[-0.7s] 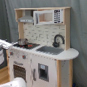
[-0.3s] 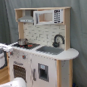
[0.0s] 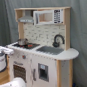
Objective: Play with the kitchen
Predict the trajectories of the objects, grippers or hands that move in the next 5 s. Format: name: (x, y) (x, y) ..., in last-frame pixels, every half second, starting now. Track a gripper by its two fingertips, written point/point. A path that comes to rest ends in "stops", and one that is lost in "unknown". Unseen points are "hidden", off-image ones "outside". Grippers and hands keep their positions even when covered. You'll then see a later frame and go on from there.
gripper: (7, 47)/(13, 48) (6, 52)/(11, 54) (7, 55)/(13, 56) (7, 53)/(13, 54) (8, 52)/(13, 54) (9, 52)/(12, 53) (11, 53)/(11, 53) stops

